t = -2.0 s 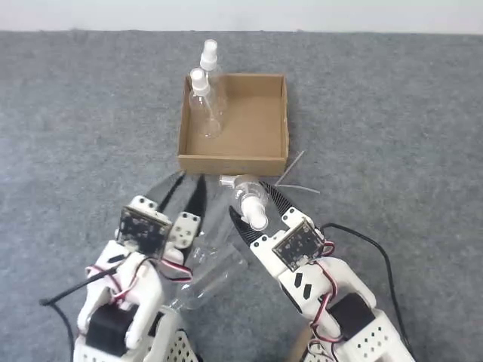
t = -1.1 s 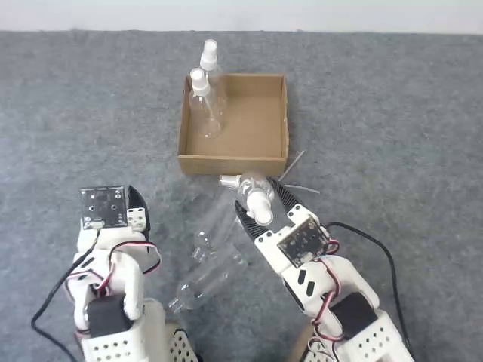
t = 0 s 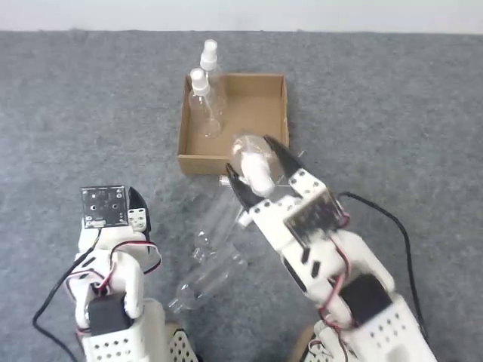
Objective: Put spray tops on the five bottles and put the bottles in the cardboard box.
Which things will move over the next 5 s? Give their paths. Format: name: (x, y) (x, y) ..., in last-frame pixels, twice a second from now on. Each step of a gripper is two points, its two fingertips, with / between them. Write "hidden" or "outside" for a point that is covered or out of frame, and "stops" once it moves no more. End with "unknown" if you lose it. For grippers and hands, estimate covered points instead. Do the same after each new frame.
clear bottle with white spray top: (253, 161) (224, 134) (207, 117) (201, 117) (199, 121) (200, 128) (198, 126) (198, 125) (199, 126) (202, 127) (204, 128)
right gripper: (227, 164)/(265, 136) (205, 142)/(239, 117) (189, 124)/(222, 106) (182, 123)/(216, 108) (180, 124)/(214, 112) (182, 130)/(215, 119) (179, 128)/(213, 118) (180, 127)/(214, 118) (182, 129)/(216, 119) (185, 133)/(219, 122) (188, 138)/(223, 124)

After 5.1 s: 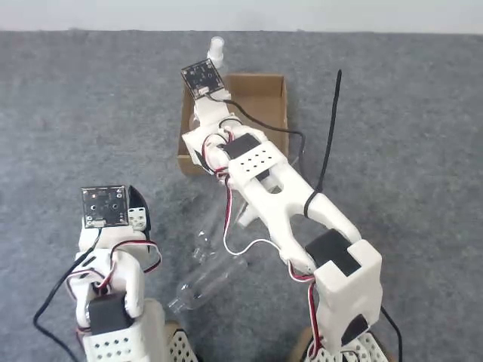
left gripper: (124, 186)/(131, 185) (124, 186)/(131, 185) (124, 186)/(131, 185) (124, 186)/(131, 185) (124, 186)/(131, 185) (123, 186)/(130, 185) (119, 187)/(126, 185) (114, 188)/(121, 186) stops
right gripper: (189, 139)/(223, 124) (189, 139)/(225, 124) (191, 139)/(226, 124) (193, 138)/(229, 124) (201, 134)/(235, 120) (217, 133)/(251, 120) (230, 147)/(264, 134) (227, 170)/(261, 154) (214, 195)/(248, 180) (207, 211)/(243, 203) (204, 220)/(241, 218)

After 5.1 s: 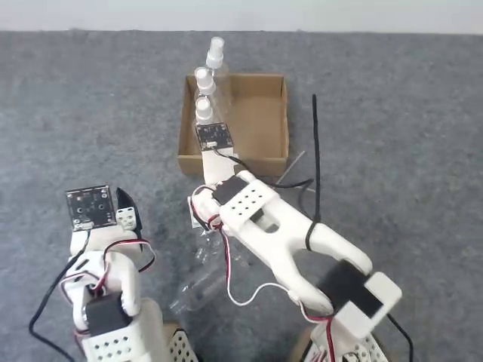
clear bottle without top: (219, 225) (222, 229) (232, 223) (264, 210) (310, 204) (334, 213) (338, 214) (337, 213) (337, 213) (337, 216) (337, 222)
right gripper: (204, 222)/(241, 220) (207, 223)/(239, 223) (218, 216)/(249, 218) (251, 202)/(281, 211) (298, 193)/(326, 210) (325, 199)/(350, 221) (335, 198)/(350, 226) (339, 196)/(347, 228) (340, 196)/(346, 229) (341, 196)/(346, 232) (342, 197)/(347, 239)

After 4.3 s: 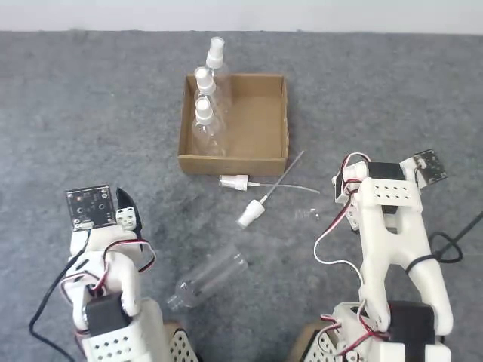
clear bottle without top: (337, 213) (337, 220) (337, 226) stops
right gripper: (340, 196)/(346, 229) (342, 197)/(347, 236) (343, 198)/(348, 243) (349, 198)/(372, 232) (349, 216)/(391, 216) (323, 234)/(352, 205) (324, 241)/(342, 206) (323, 244)/(336, 207) (318, 243)/(329, 207) (317, 244)/(325, 209) (323, 244)/(334, 208)

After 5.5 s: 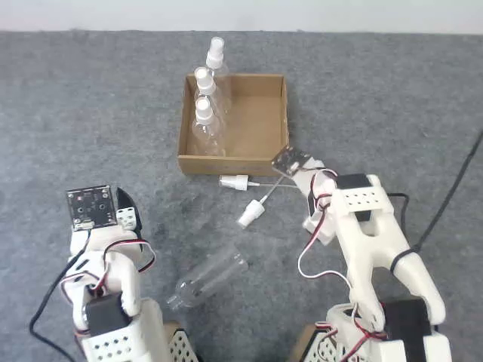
clear bottle without top: (340, 226) (340, 226) (340, 226) (340, 226) (341, 227) (342, 228) (342, 229) (340, 230) (335, 227) (322, 215) (317, 213)
right gripper: (315, 238)/(340, 210) (319, 239)/(339, 209) (322, 241)/(337, 208) (323, 242)/(336, 208) (324, 243)/(338, 209) (328, 244)/(342, 211) (328, 244)/(342, 212) (324, 243)/(338, 213) (320, 240)/(336, 211) (304, 227)/(328, 203) (300, 222)/(333, 206)

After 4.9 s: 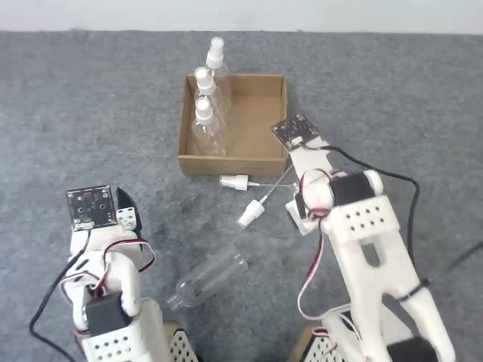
clear bottle without top: (317, 213) hidden hidden hidden (383, 209) stops
left gripper: (111, 189)/(118, 187) (117, 188)/(124, 186) (145, 190)/(155, 192) (172, 191)/(187, 197) (204, 196)/(224, 209) (231, 201)/(252, 221) (237, 198)/(257, 217) (245, 197)/(264, 215) (254, 196)/(270, 215) (250, 199)/(267, 216) (247, 203)/(261, 216)
right gripper: (297, 222)/(330, 205) (311, 225)/(345, 211) (331, 219)/(366, 213) (350, 213)/(386, 215) (362, 209)/(398, 216) stops

